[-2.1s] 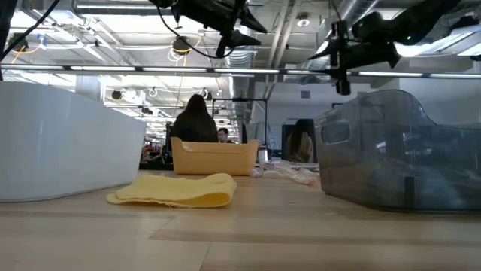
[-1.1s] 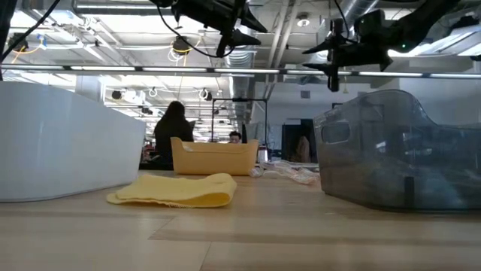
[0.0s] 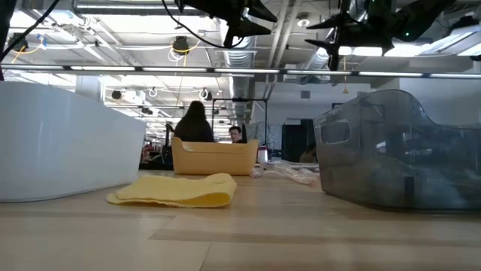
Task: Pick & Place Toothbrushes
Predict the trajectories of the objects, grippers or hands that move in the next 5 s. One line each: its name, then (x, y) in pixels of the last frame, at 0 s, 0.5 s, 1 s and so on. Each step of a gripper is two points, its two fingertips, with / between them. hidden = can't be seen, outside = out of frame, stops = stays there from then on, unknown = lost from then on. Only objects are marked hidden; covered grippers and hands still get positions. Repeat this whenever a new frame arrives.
robot's left gripper: (271, 31)/(277, 20) (271, 31)/(277, 20) (271, 33)/(277, 22) (272, 32)/(277, 21) (272, 34)/(276, 23) (253, 60)/(257, 51) (251, 62)/(256, 54) (252, 62)/(256, 54) (252, 62)/(257, 53) (253, 61)/(258, 52) (257, 56)/(261, 46)
robot's right gripper: (304, 29)/(303, 39) (304, 49)/(304, 59) (302, 56)/(303, 66) (301, 54)/(302, 65) (301, 54)/(302, 64) (306, 67)/(308, 78) (316, 81)/(319, 91) (326, 94)/(326, 101) (325, 105)/(325, 110) (321, 124)/(325, 130) (284, 139)/(290, 145)

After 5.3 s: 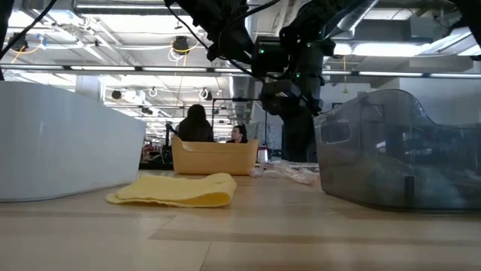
wrapped pink toothbrush: (292, 172) (292, 172) (292, 172) (292, 172) (292, 172) (292, 172) (292, 172) (292, 172) (292, 173) (291, 172) (289, 153)
robot's left gripper: (254, 60)/(259, 52) (254, 60)/(259, 52) (241, 73)/(247, 67) (241, 73)/(247, 67) (245, 69)/(251, 63) stops
robot's right gripper: (293, 154)/(299, 157) (299, 153)/(306, 155) (312, 163)/(318, 164) (316, 168)/(323, 169) (312, 167)/(319, 169) (297, 158)/(304, 161) (294, 161)/(302, 165) (285, 161)/(299, 168) (290, 176)/(306, 181) (291, 177)/(302, 181) (302, 175)/(303, 175)

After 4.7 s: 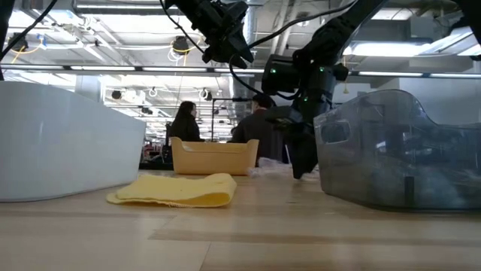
wrapped pink toothbrush: (290, 171) (289, 141) (291, 103) (295, 73) hidden hidden (268, 2) (268, 3) (268, 3) (267, 4) (257, 7)
robot's left gripper: (247, 67)/(253, 61) (247, 68)/(252, 61) (258, 54)/(264, 47) (253, 19)/(259, 9) (252, 5)/outside outside (269, 1)/outside outside (275, 5)/outside outside (267, 2)/(267, 1)
robot's right gripper: (296, 179)/(300, 180) (297, 159)/(298, 160) (285, 103)/(286, 103) (276, 50)/(276, 50) outside (266, 1)/(266, 1) (266, 2)/(267, 2) (267, 5)/(267, 6) (267, 6)/(267, 7) (267, 4)/(267, 7) outside/(273, 10)

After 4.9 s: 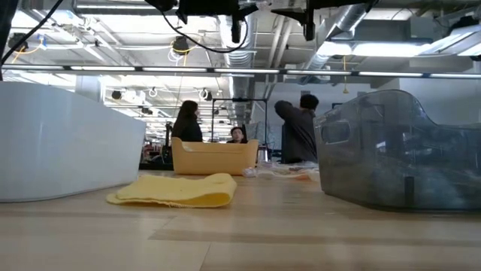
wrapped pink toothbrush: (262, 5) (238, 14) (204, 20) (144, 44) (83, 68) hidden hidden hidden hidden hidden hidden
robot's left gripper: (271, 1)/outside (257, 16)/(257, 15) (225, 32)/(226, 31) (168, 65)/(169, 64) (120, 92)/(121, 91) (108, 93)/(109, 92) (76, 130)/(77, 130) (73, 147)/(79, 143) (91, 103)/(104, 89) (158, 49)/(167, 34) (192, 22)/(196, 6)
robot's right gripper: outside/(270, 10) outside/(292, 10) outside/(331, 9) outside outside outside/(389, 1) outside/(388, 3) outside/(389, 3) outside/(375, 3) (325, 54)/(330, 72) (319, 138)/(327, 144)

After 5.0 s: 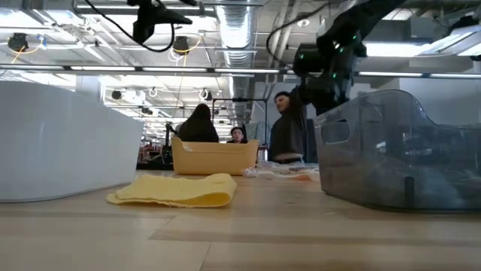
wrapped white toothbrush: (298, 166) (298, 166) (298, 166) (298, 166) (298, 166) (298, 167) (297, 168) (297, 168) (305, 163) (306, 134) (303, 114)
robot's right gripper: (319, 138)/(327, 144) (312, 154)/(315, 156) (310, 154)/(311, 155) (309, 154)/(311, 155) (308, 154)/(310, 154) (306, 164)/(308, 165) (302, 176)/(306, 176) (309, 177)/(310, 177) (316, 168)/(317, 168) (310, 138)/(310, 138) (302, 117)/(303, 117)

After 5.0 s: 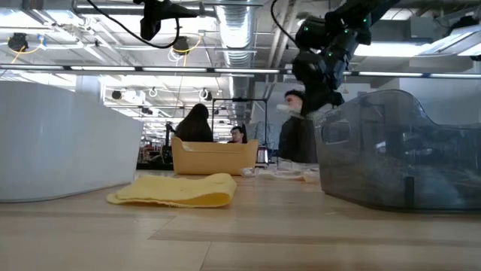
wrapped white toothbrush: (303, 114) (278, 43) (263, 9) (260, 5) (262, 5) (261, 3) (258, 4) (250, 4) hidden hidden hidden
robot's left gripper: (198, 16)/outside (220, 22)/(223, 5) (244, 14)/outside (257, 12)/outside (267, 10)/outside (264, 16)/(264, 1) (264, 16)/(264, 1) (264, 15)/(265, 1) (265, 3)/(265, 2) outside outside
robot's right gripper: (302, 117)/(303, 117) (265, 47)/(265, 48) (256, 6)/(256, 7) (255, 5)/(255, 6) (254, 5)/(255, 7) (253, 1)/(254, 2) (253, 2)/(253, 3) (242, 3)/(242, 5) (244, 2)/(244, 5) outside outside

